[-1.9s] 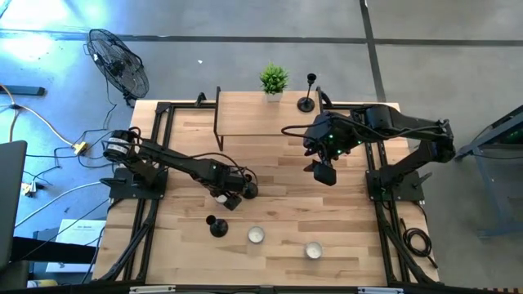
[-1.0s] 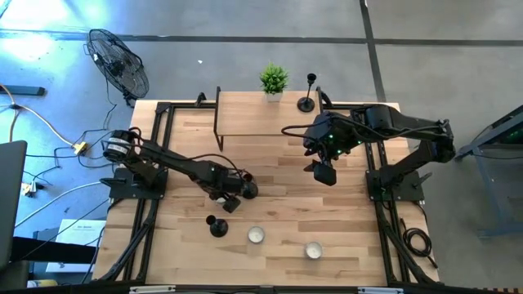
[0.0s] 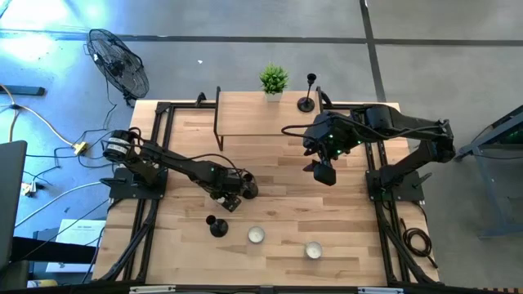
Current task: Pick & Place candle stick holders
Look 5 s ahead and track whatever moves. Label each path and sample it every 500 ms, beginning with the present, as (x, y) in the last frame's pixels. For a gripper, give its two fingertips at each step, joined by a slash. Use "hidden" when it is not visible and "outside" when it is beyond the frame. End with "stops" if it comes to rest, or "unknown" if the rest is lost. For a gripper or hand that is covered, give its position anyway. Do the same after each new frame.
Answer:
white tealight candle in glass cup: (221, 196) (221, 196) (221, 196) (221, 193) (220, 191) (217, 188) (209, 182) (203, 161) hidden hidden hidden
robot's left gripper: (218, 193)/(229, 202) (218, 194)/(228, 203) (218, 192)/(228, 202) (218, 190)/(228, 200) (217, 187)/(227, 197) (215, 185)/(225, 195) (208, 177)/(219, 187) (206, 149)/(218, 160) (208, 106)/(220, 117) (222, 90)/(231, 99) (229, 86)/(238, 94)

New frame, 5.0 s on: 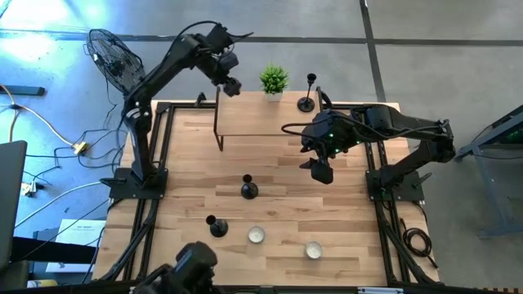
robot's left gripper: (229, 86)/(238, 94) (227, 93)/(235, 101) (226, 95)/(235, 103) (225, 99)/(233, 107) (225, 99)/(234, 109) (224, 92)/(235, 104) (228, 81)/(239, 93) (222, 79)/(232, 91) (223, 107)/(229, 121) (214, 144)/(219, 160) (198, 189)/(205, 210)

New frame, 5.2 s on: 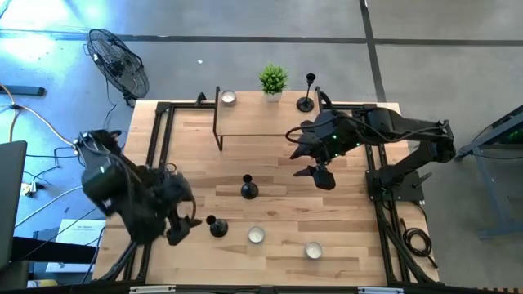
black candlestick holder: (217, 226) (217, 226) (217, 226) (217, 226) (217, 226) (218, 226) (219, 224) (223, 217) (231, 198) (240, 188) (240, 189)
robot's left gripper: (193, 199)/(202, 222) (183, 221)/(194, 241) (196, 238)/(204, 258) (199, 235)/(208, 253) (200, 219)/(211, 237) (205, 213)/(216, 230) (214, 202)/(226, 218) (217, 209)/(225, 221) (219, 215)/(220, 216) (223, 215)/(224, 216) (225, 210)/(226, 212)
robot's right gripper: (294, 175)/(291, 160) (286, 186)/(280, 169) (285, 200)/(278, 182) (295, 221)/(283, 203) (295, 221)/(283, 203) (294, 219)/(283, 201) (291, 216)/(281, 198) stops

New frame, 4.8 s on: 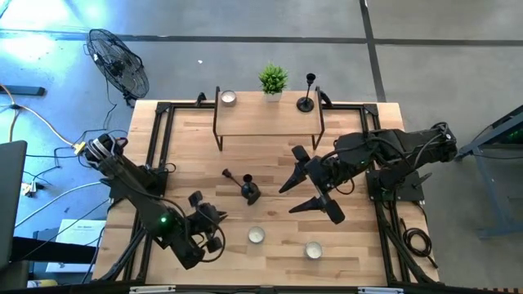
black candlestick holder: (242, 187) (236, 193) (231, 196) (228, 198) (235, 193) (238, 191) (239, 190) (235, 193) (229, 198) (228, 199) (235, 193)
robot's left gripper: (227, 213)/(228, 215) (221, 211)/(221, 213) (213, 213)/(217, 227) (212, 212)/(215, 230) (219, 195)/(212, 210) (228, 178)/(222, 193) (235, 172)/(235, 189) (246, 176)/(247, 192) (248, 172)/(250, 188) (250, 170)/(251, 187) (251, 175)/(252, 186)
robot's right gripper: (290, 212)/(281, 194) (292, 215)/(282, 197) (292, 220)/(283, 201) (292, 224)/(284, 204) (288, 240)/(279, 219) (299, 230)/(289, 208) stops

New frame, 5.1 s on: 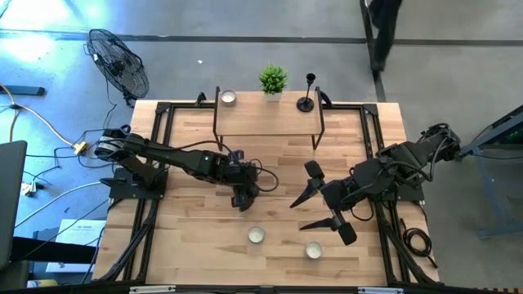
black candlestick holder: (237, 192) (241, 188) (236, 192) (227, 199) (227, 199) (235, 193) (241, 188) (241, 188) (235, 193) (228, 198) (228, 199)
black candlestick holder: (249, 187) (249, 187) (251, 176) (261, 169) (267, 168) (268, 169) (267, 168) (267, 167) (275, 159) (311, 140) (344, 107)
robot's left gripper: (251, 176)/(252, 184) (252, 176)/(252, 183) (248, 165)/(249, 172) (248, 153)/(250, 161) (253, 155)/(255, 163) (258, 161)/(259, 169) (258, 161)/(259, 170) (259, 160)/(260, 173) (259, 159)/(259, 176) (247, 157)/(248, 174) (228, 143)/(231, 158)
robot's right gripper: (301, 229)/(292, 209) (301, 228)/(291, 208) (298, 224)/(290, 204) (291, 192)/(293, 173) (274, 191)/(276, 173) (263, 178)/(266, 162) (264, 172)/(264, 170) (264, 172)/(264, 171) (269, 169)/(269, 168) (305, 143)/(305, 143) (345, 99)/(345, 98)

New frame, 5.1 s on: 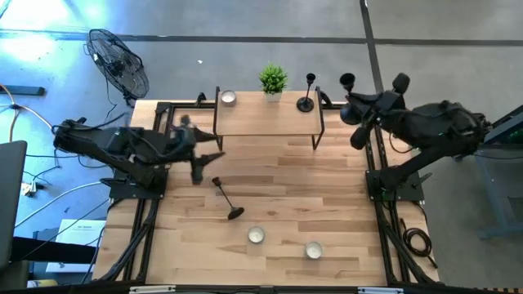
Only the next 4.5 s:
black candlestick holder: (228, 198) (237, 192) (241, 188) (239, 190) (233, 195) (227, 199) (229, 197) (236, 192) stops
black candlestick holder: (350, 100) (325, 109) (301, 107) (287, 107) (284, 105) (284, 106) (284, 104) stops
robot's left gripper: (221, 136)/(225, 151) (196, 117)/(203, 130) stops
robot's right gripper: (345, 98)/(345, 97) (324, 106)/(324, 106) (296, 108)/(296, 108) (286, 97)/(286, 97) (285, 98)/(285, 98) (281, 103)/(282, 103) (282, 98)/(282, 97) (282, 94)/(282, 94) (279, 94)/(279, 94) (276, 97)/(277, 97)

